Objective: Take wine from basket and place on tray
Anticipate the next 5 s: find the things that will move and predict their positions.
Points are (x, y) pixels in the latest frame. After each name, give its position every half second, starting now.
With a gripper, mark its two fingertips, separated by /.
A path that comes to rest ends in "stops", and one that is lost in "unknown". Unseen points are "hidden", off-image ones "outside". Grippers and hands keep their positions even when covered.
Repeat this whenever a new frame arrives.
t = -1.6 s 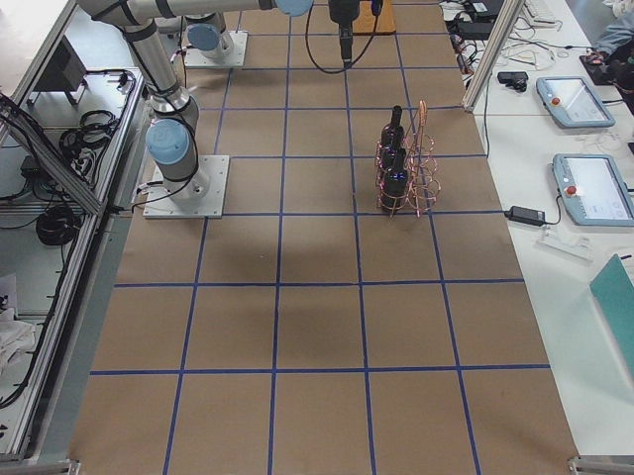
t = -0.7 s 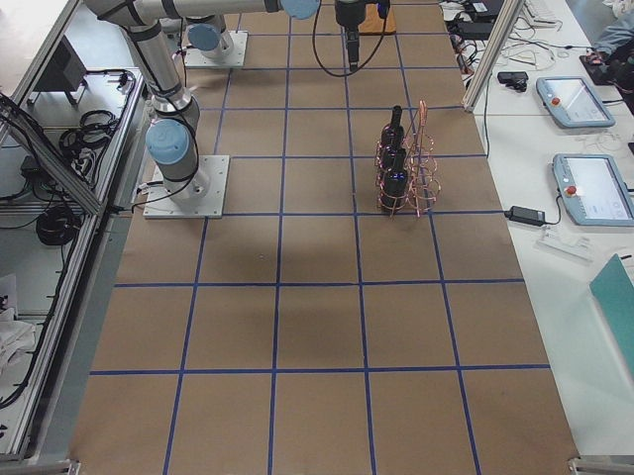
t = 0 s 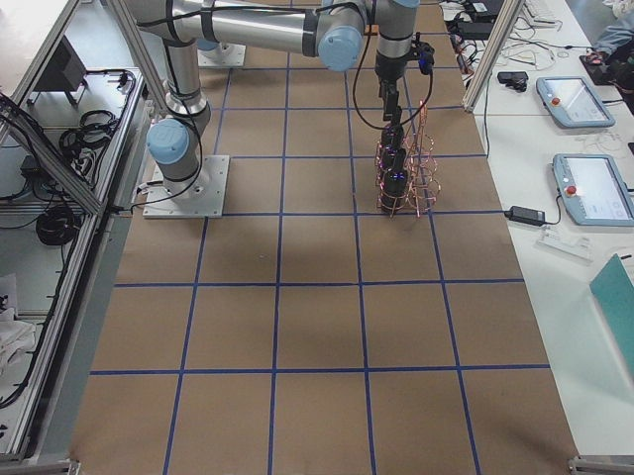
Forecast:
dark wine bottle: (393, 161) (393, 161) (393, 161) (391, 150) (388, 140) (386, 129) (361, 112) (333, 95) (313, 83) (307, 80) (300, 78)
robot's right gripper: (383, 98)/(386, 120) (391, 116)/(395, 138) (396, 125)/(400, 146) (397, 134)/(399, 145) (401, 125)/(402, 132) (389, 95)/(390, 102) (351, 77)/(351, 85) (327, 60)/(325, 65) (312, 53)/(309, 58) (301, 50)/(298, 55) (300, 49)/(297, 54)

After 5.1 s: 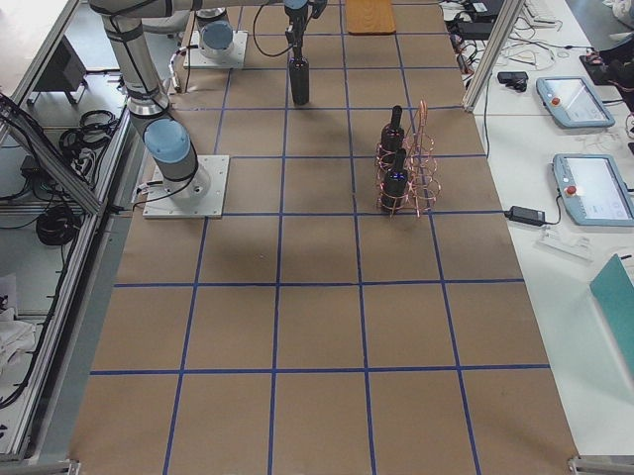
robot's left gripper: outside outside outside outside outside outside outside/(317, 6) (304, 18)/(300, 31) (303, 38)/(299, 51) (301, 45)/(297, 57) (300, 49)/(297, 58)
robot's right gripper: (300, 49)/(297, 54) (301, 51)/(297, 56) (306, 42)/(297, 55) (322, 36)/(314, 52) (334, 43)/(331, 61) (339, 55)/(340, 74) (332, 54)/(334, 74) stops

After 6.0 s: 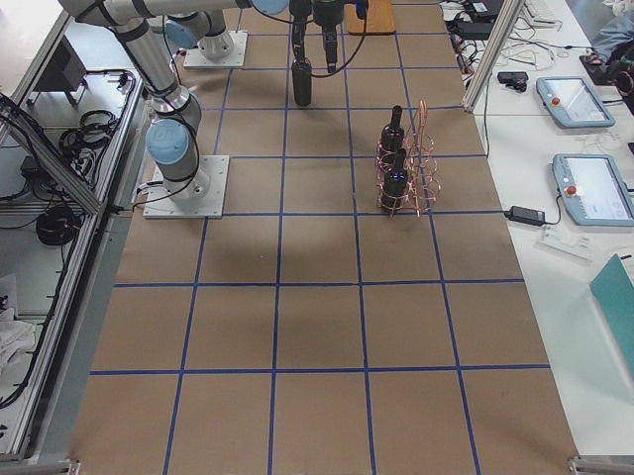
dark wine bottle: (302, 78) (321, 52) (338, 29) (355, 7) (365, 1) (370, 0) stops
robot's left gripper: (302, 48)/(300, 53) (327, 15)/(326, 19) outside outside outside outside outside outside outside outside outside

